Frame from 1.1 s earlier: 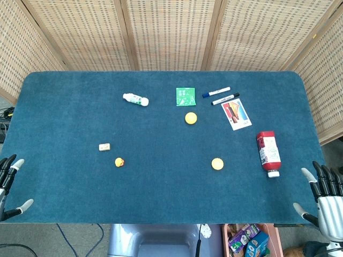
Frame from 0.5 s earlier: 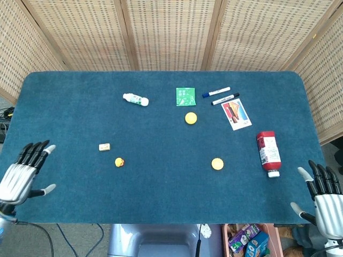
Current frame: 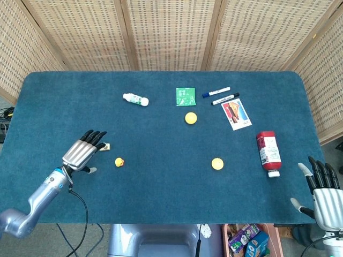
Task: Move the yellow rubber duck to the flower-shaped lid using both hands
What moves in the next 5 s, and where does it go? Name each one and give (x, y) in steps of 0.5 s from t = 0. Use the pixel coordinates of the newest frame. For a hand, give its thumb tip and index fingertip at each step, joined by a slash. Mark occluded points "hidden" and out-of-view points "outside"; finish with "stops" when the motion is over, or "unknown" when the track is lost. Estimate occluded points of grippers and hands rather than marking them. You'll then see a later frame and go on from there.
yellow rubber duck: (120, 162) (120, 162) (120, 162) (121, 161) (146, 160) (178, 177) (181, 179) stops
left robot hand: (95, 169)/(105, 145) (107, 166)/(116, 150) (116, 166)/(122, 157) (120, 165)/(124, 157) (144, 165)/(150, 157) (174, 181)/(183, 176) (174, 184)/(191, 175) (146, 174)/(168, 151) (84, 147)/(90, 108) (25, 165)/(5, 125) (28, 166)/(11, 125)
right robot hand: (292, 199)/(299, 164) (292, 196)/(299, 162) (292, 196)/(300, 160) (293, 195)/(301, 160) (296, 194)/(305, 159) (303, 193)/(315, 158) (306, 194)/(319, 159) (298, 194)/(308, 159) (277, 194)/(276, 160) (220, 193)/(199, 169) (194, 189)/(178, 175)

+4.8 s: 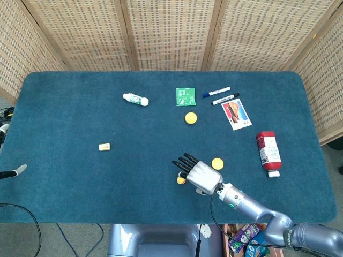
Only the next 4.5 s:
yellow rubber duck: (181, 179) (181, 179) (182, 180) (183, 176) (195, 167) (212, 163) (217, 162) stops
left robot hand: (26, 165)/(9, 125) (31, 168)/(15, 126) (32, 168)/(17, 127) (33, 168)/(19, 127) (34, 169)/(20, 128) (36, 170)/(23, 129) (37, 171)/(25, 130) (38, 171)/(26, 131) (38, 174)/(27, 133) (37, 181)/(26, 140)
right robot hand: (197, 190)/(180, 175) (190, 187)/(176, 175) (188, 185)/(177, 176) (188, 180)/(179, 172) (199, 170)/(192, 162) (215, 167)/(209, 159) (221, 166)/(215, 157) (223, 166)/(216, 155) (234, 169)/(226, 152) (267, 183)/(263, 149)

